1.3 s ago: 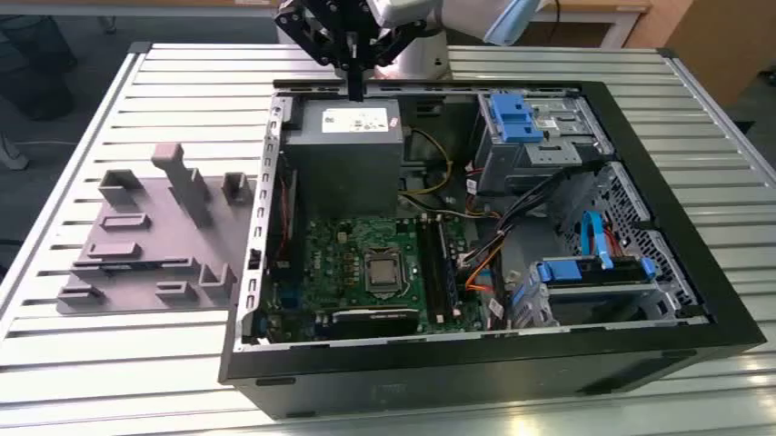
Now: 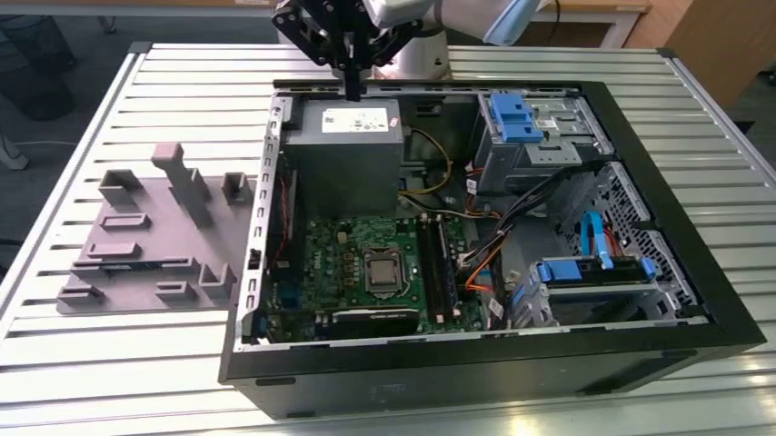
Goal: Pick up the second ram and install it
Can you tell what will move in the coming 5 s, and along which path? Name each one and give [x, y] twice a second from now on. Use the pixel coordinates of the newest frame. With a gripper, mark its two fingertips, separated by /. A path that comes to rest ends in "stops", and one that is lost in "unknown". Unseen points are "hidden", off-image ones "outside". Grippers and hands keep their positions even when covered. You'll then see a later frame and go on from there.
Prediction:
gripper: [356, 105]/[356, 105] [350, 105]/[350, 105] [344, 105]/[344, 105] [339, 105]/[339, 105] [334, 105]/[333, 105] [328, 106]/[328, 106] [323, 106]/[322, 106] [317, 106]/[316, 106] [311, 106]/[311, 106] [307, 107]/[306, 107] [303, 107]/[303, 107]

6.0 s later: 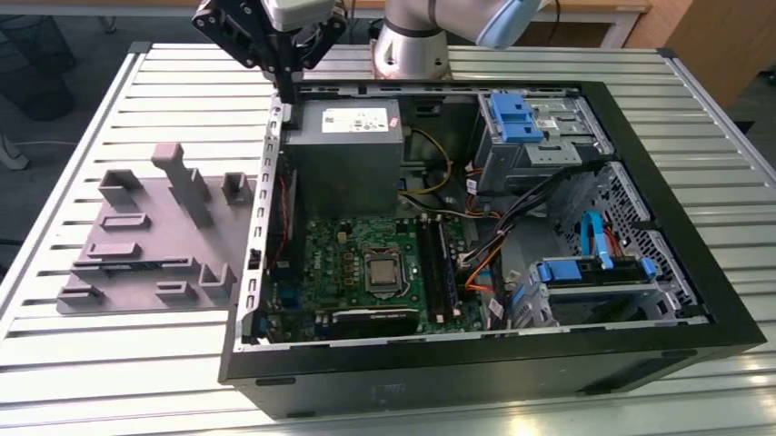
gripper: [294, 107]/[293, 107] [290, 107]/[289, 107] [283, 107]/[283, 107] [275, 107]/[275, 107] [268, 108]/[268, 108] [262, 111]/[261, 111] [256, 115]/[255, 115] [249, 118]/[249, 118] [242, 122]/[242, 122] [235, 125]/[234, 125] [226, 127]/[226, 127]

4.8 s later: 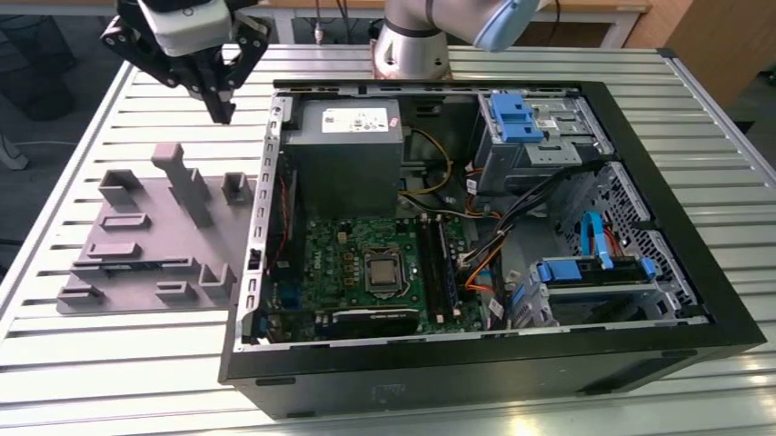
gripper: [230, 126]/[229, 126] [221, 127]/[220, 127] [211, 128]/[211, 128] [201, 129]/[201, 129] [191, 130]/[191, 130] [181, 130]/[180, 130] [170, 131]/[169, 131] [159, 132]/[159, 132] [148, 133]/[147, 133] [135, 135]/[135, 135] [122, 137]/[121, 137]

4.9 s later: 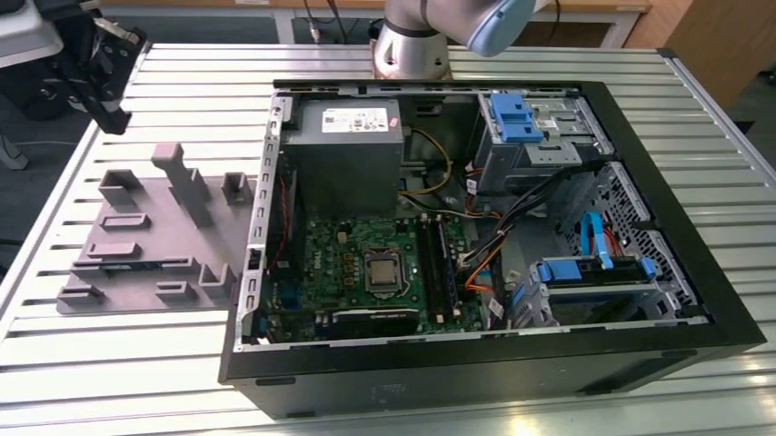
gripper: [125, 136]/[124, 136] [110, 140]/[110, 140] [90, 147]/[90, 147] [75, 149]/[74, 149] [62, 150]/[61, 150] [49, 152]/[49, 152] [43, 153]/[42, 153] stops

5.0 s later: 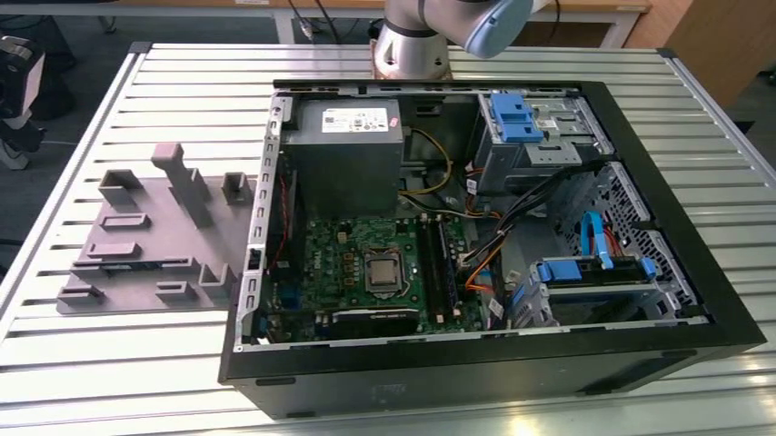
gripper: [42, 153]/[41, 153] [41, 153]/[40, 153] [40, 154]/[39, 154] [38, 155]/[37, 155] [36, 156]/[35, 156] [34, 157]/[33, 157] [32, 158]/[31, 158] [30, 159]/[29, 159] stops

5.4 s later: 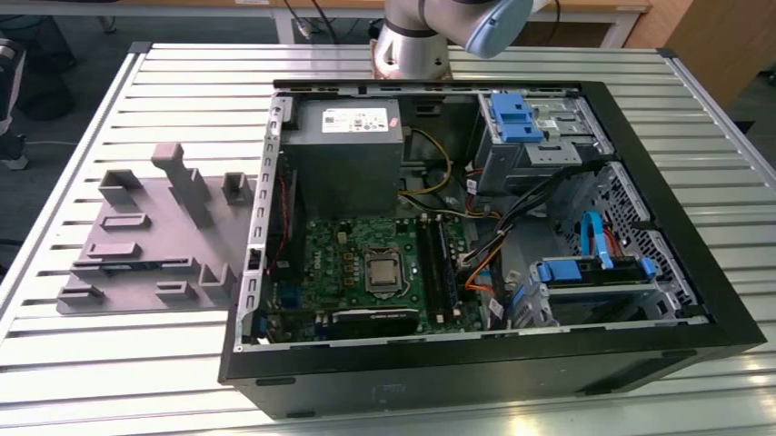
gripper: [24, 161]/[23, 161] [23, 161]/[22, 161] [21, 162]/[20, 162] [19, 162]/[19, 163] [18, 163]/[17, 163] [17, 164]/[16, 164] [15, 164]/[14, 164] [14, 165]/[14, 165] stops

